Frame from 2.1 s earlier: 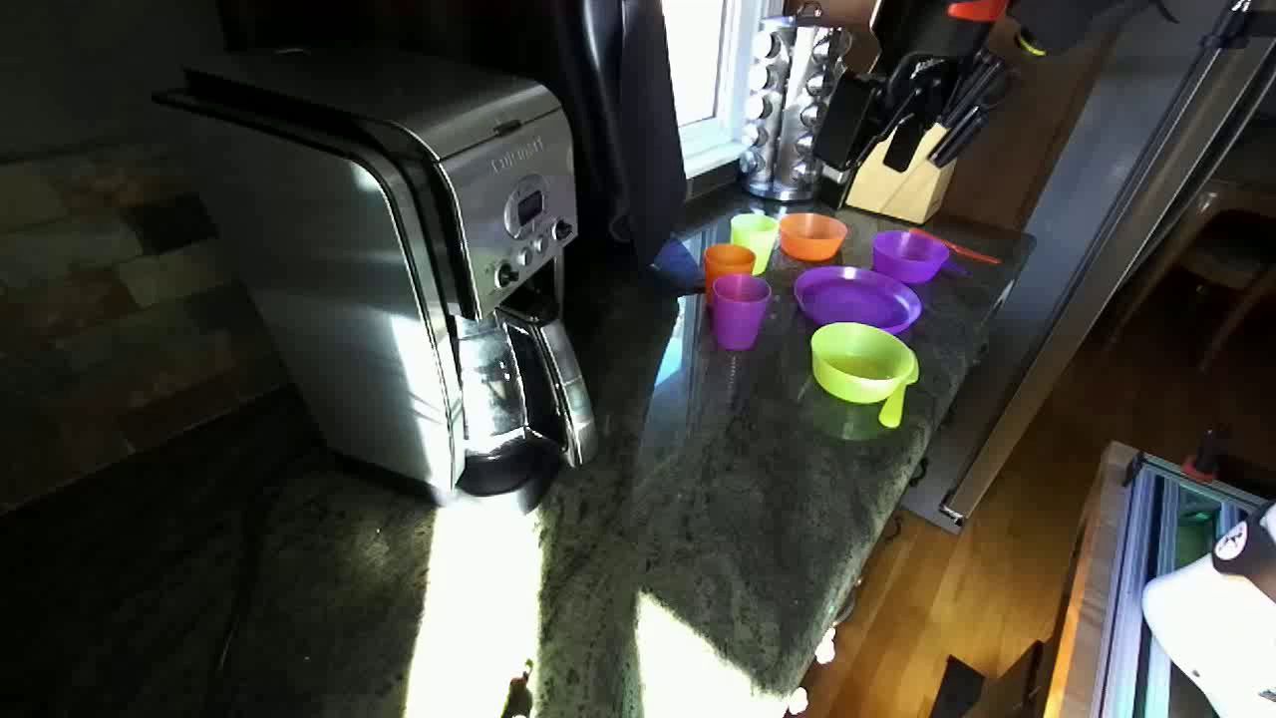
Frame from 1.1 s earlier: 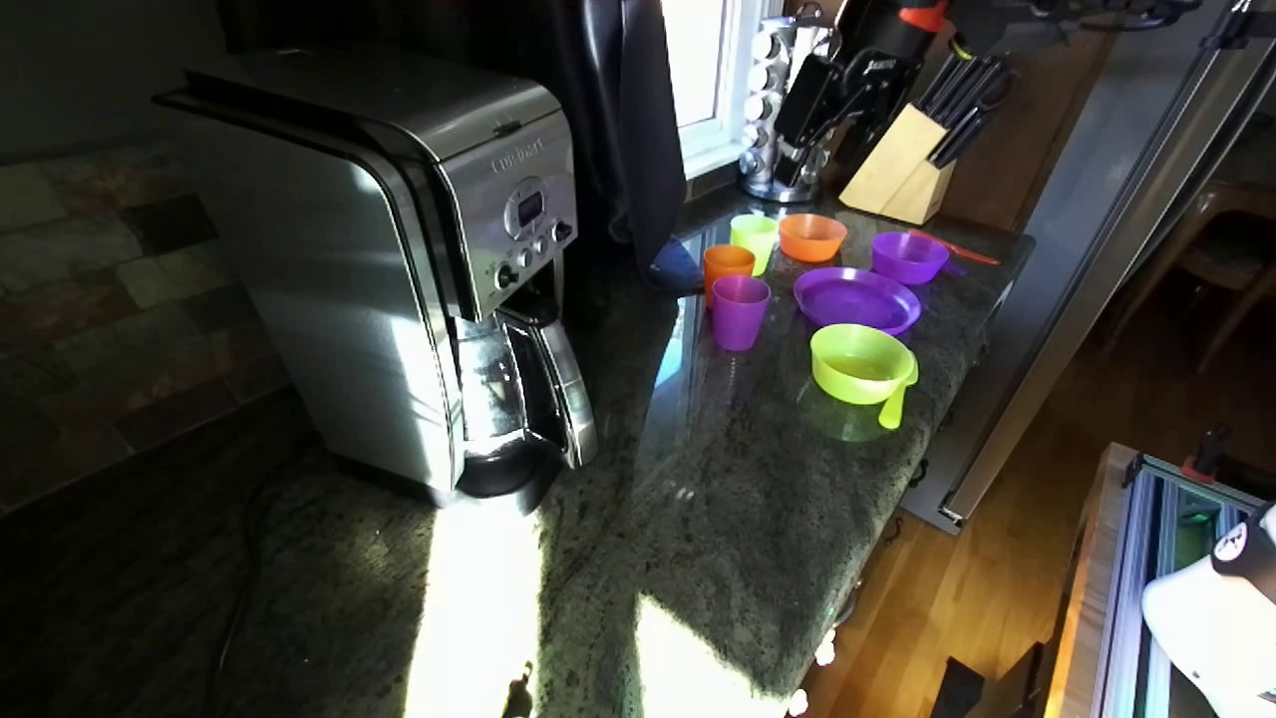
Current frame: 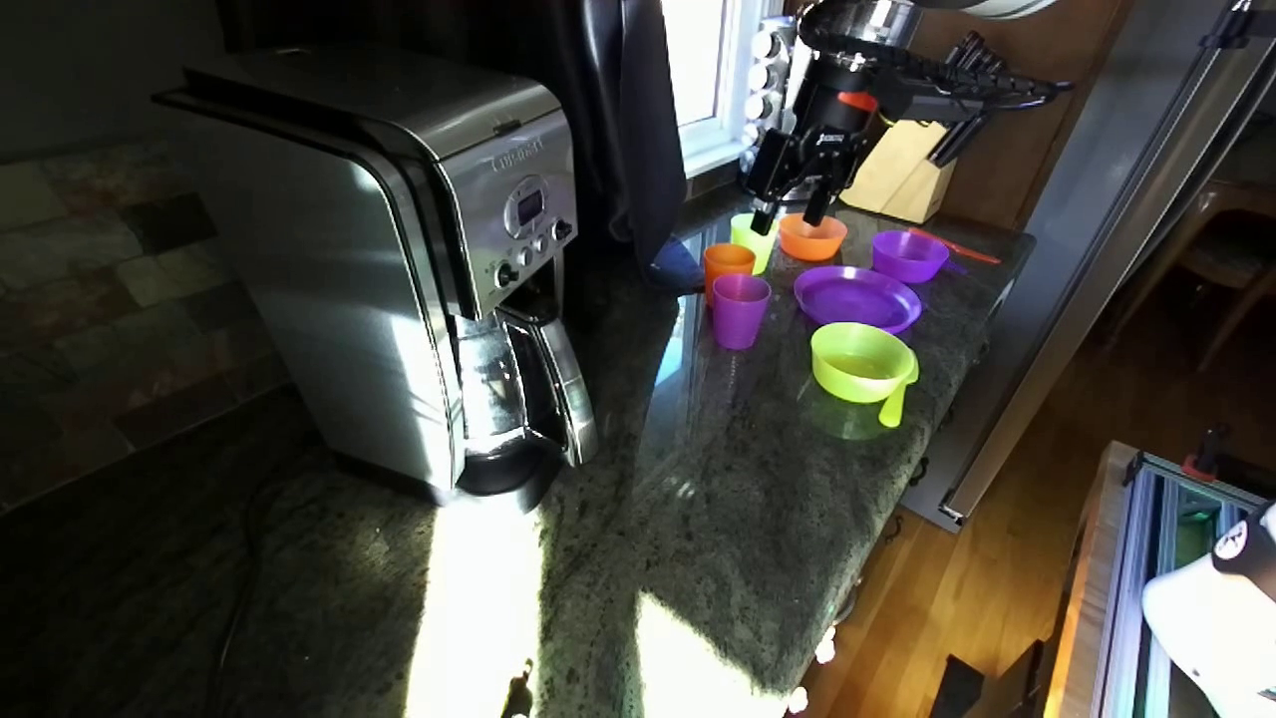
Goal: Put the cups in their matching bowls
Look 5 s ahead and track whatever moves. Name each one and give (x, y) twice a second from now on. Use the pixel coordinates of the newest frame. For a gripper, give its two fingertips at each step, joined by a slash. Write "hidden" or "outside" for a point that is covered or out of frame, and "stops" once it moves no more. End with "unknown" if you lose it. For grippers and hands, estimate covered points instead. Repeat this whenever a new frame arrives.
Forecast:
purple plastic cup: (740, 311) (740, 311) (740, 311) (740, 311) (741, 311) (741, 311) (737, 311) (749, 292) (796, 257) (850, 220) (891, 193)
gripper: (809, 224)/(762, 234) (797, 245)/(746, 251) (801, 261)/(749, 266) (803, 274)/(752, 279) (798, 287)/(750, 293) (779, 301)/(758, 304) (761, 302)/(759, 302) (766, 285)/(764, 286) (842, 223)/(840, 223) (912, 191)/(910, 190) (919, 187)/(917, 186)

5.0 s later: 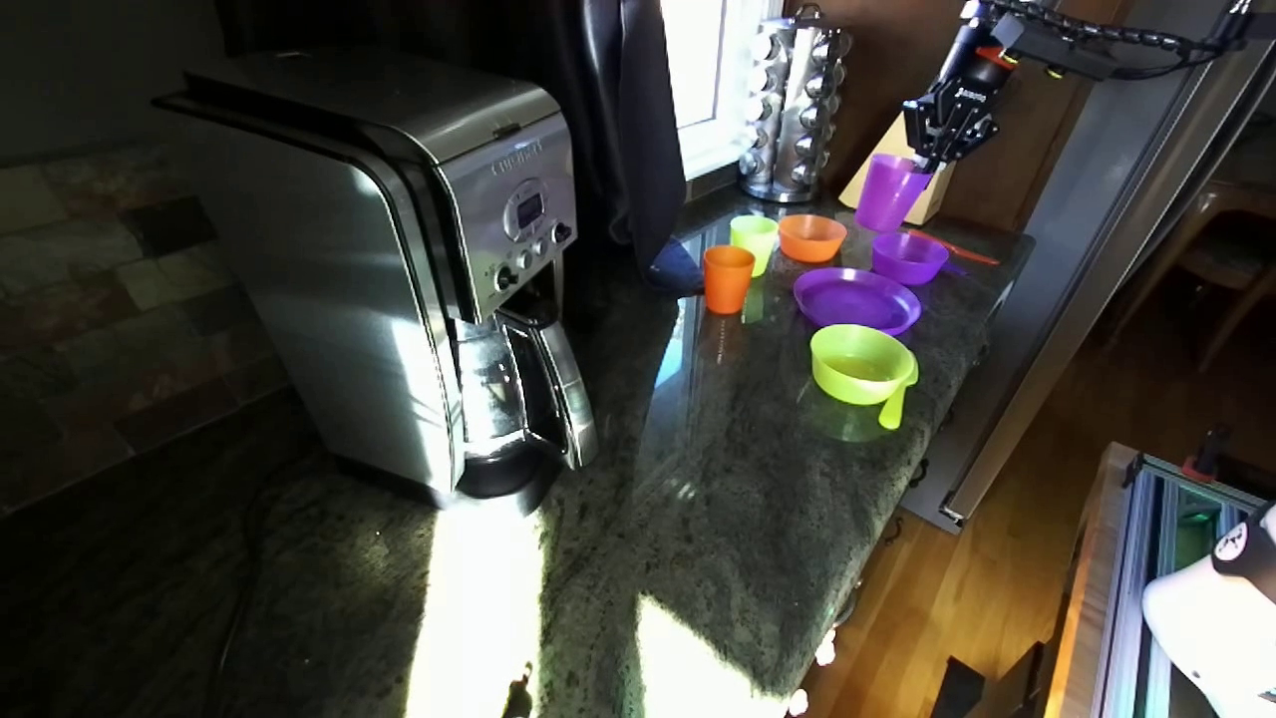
purple plastic cup: (891, 193) (917, 198) (911, 207) (904, 224) (903, 236) stops
gripper: (919, 187)/(917, 186) (948, 193)/(946, 192) (940, 200)/(938, 200) (931, 218)/(928, 218) (930, 230)/(928, 230) (945, 228)/(920, 225) (974, 190)/(919, 182) (959, 144)/(904, 133) (887, 159)/(836, 152) (844, 193)/(796, 191) (821, 206)/(775, 203)

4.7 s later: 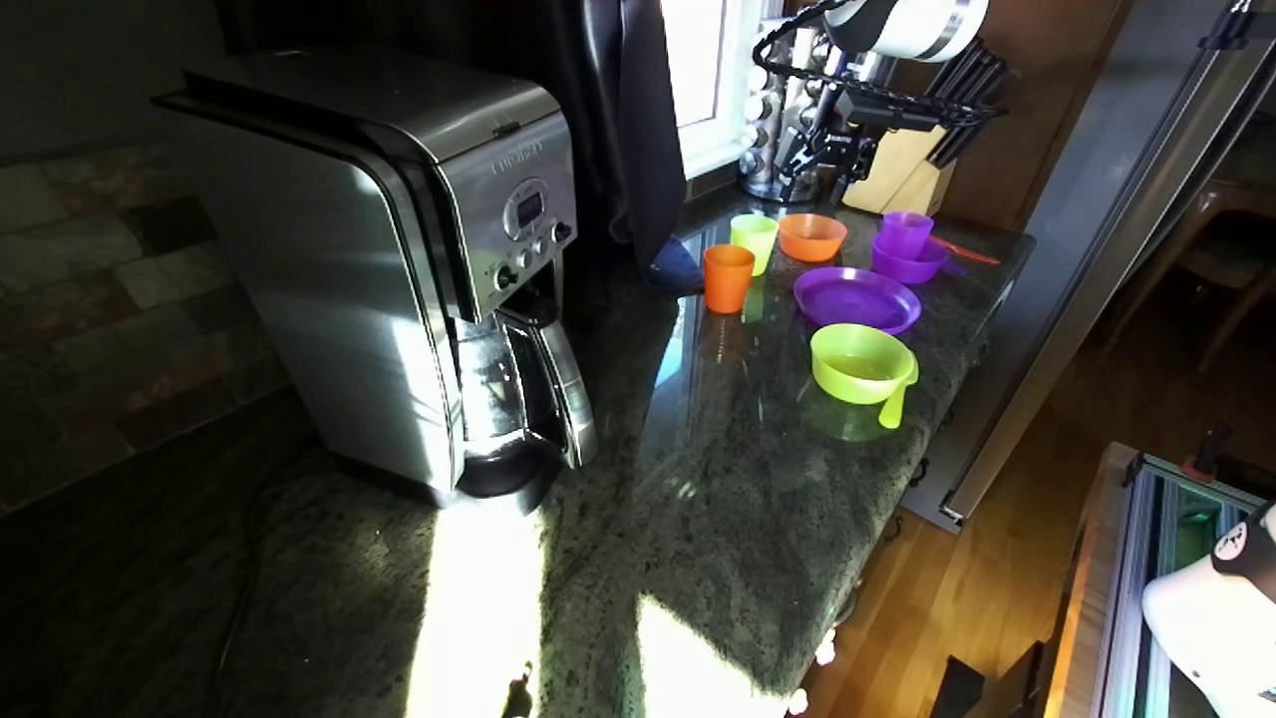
light green plastic cup: (752, 243) (752, 243) (752, 243) (750, 238) (766, 223) (821, 202) (870, 230) (891, 279) (880, 307) (856, 320) (829, 329)
gripper: (834, 202)/(787, 200) (811, 208)/(765, 205) (789, 225)/(761, 224) (774, 226)/(770, 226) (779, 208)/(777, 208) (843, 182)/(841, 182) (893, 205)/(892, 205) (914, 254)/(913, 254) (904, 283)/(902, 283) (875, 303)/(874, 303) (849, 303)/(847, 303)

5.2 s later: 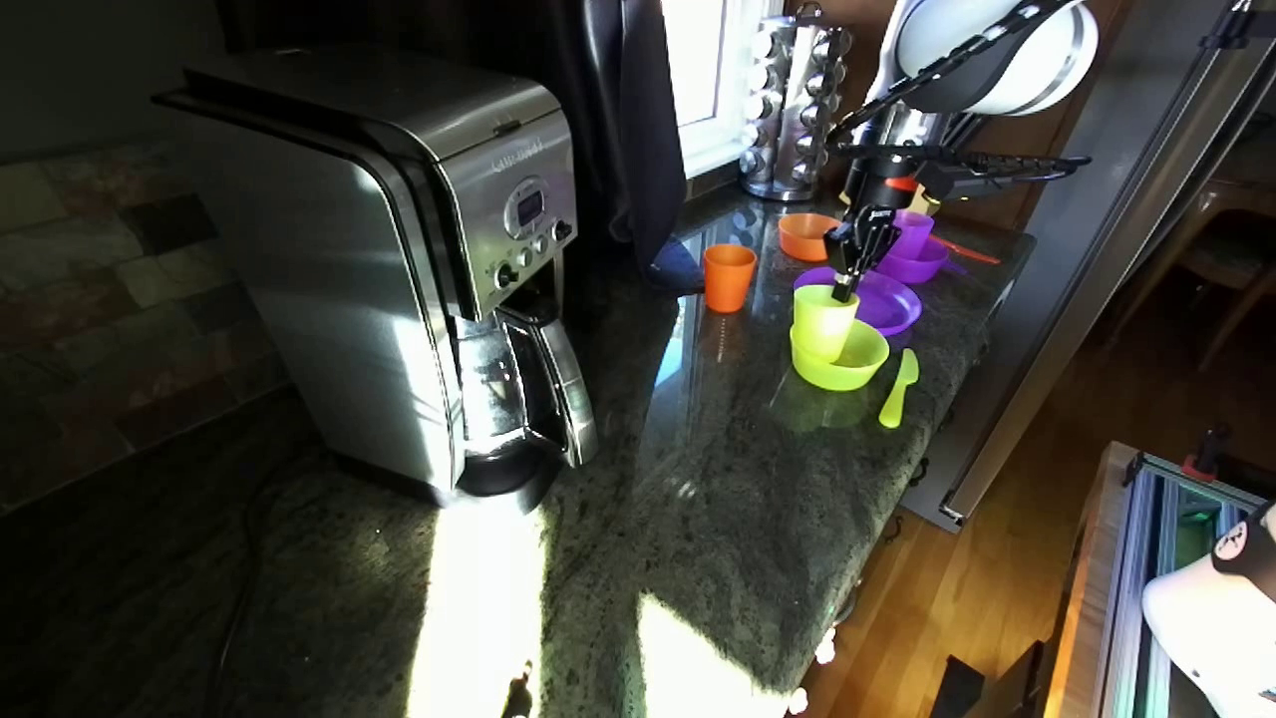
orange plastic cup: (728, 277) (728, 277) (728, 277) (728, 277) (728, 277) (728, 277) (728, 277) (730, 276) (738, 265) (759, 234) (792, 189)
gripper: (842, 300)/(841, 300) (847, 299)/(845, 300) (871, 294)/(850, 302) (880, 220)/(842, 225) (844, 200)/(801, 203) (798, 217)/(753, 223) (778, 233)/(734, 241) (767, 254)/(742, 260) (759, 256)/(757, 257) (780, 210)/(778, 210) (824, 160)/(822, 160)

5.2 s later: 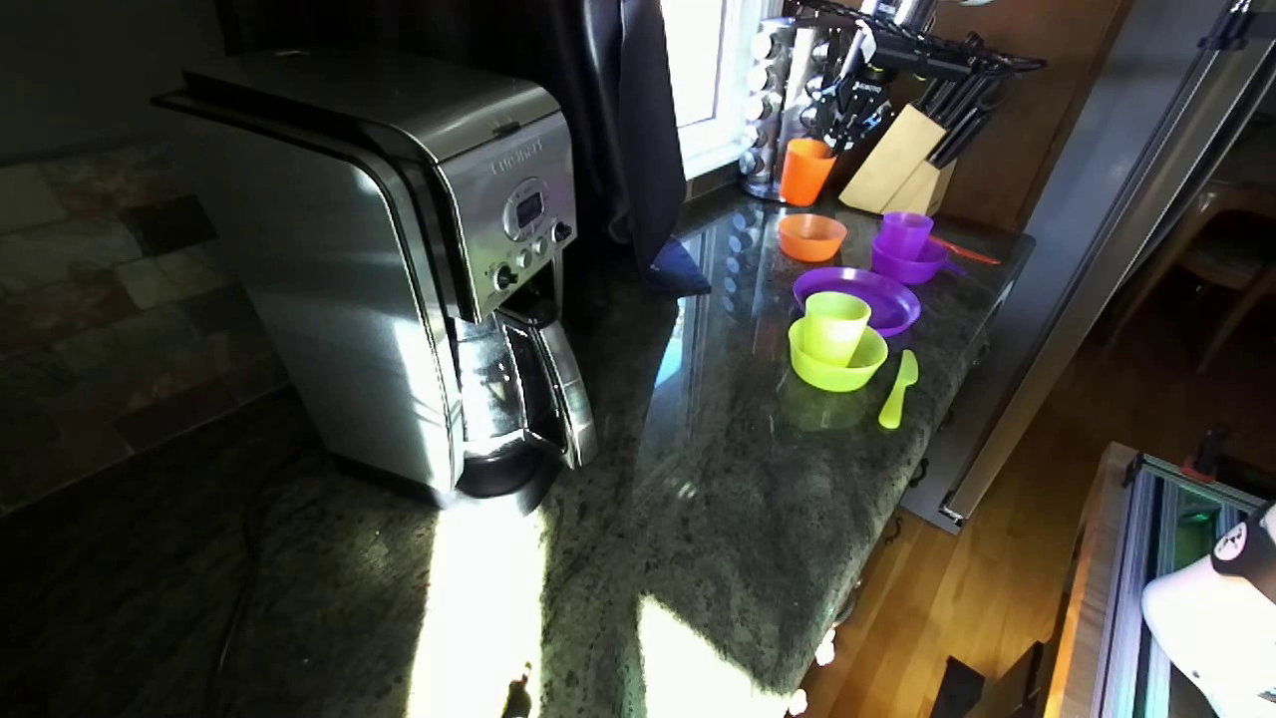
orange plastic cup: (805, 172) (807, 187) (803, 200) (801, 213) stops
gripper: (833, 162)/(831, 161) (833, 179)/(831, 178) (829, 191)/(827, 190) (827, 204)/(824, 204) (831, 211)/(826, 210) (845, 201)/(812, 196) (860, 172)/(810, 164) (897, 136)/(846, 134) (937, 117)/(889, 117) (962, 113)/(917, 117) (976, 114)/(937, 121)

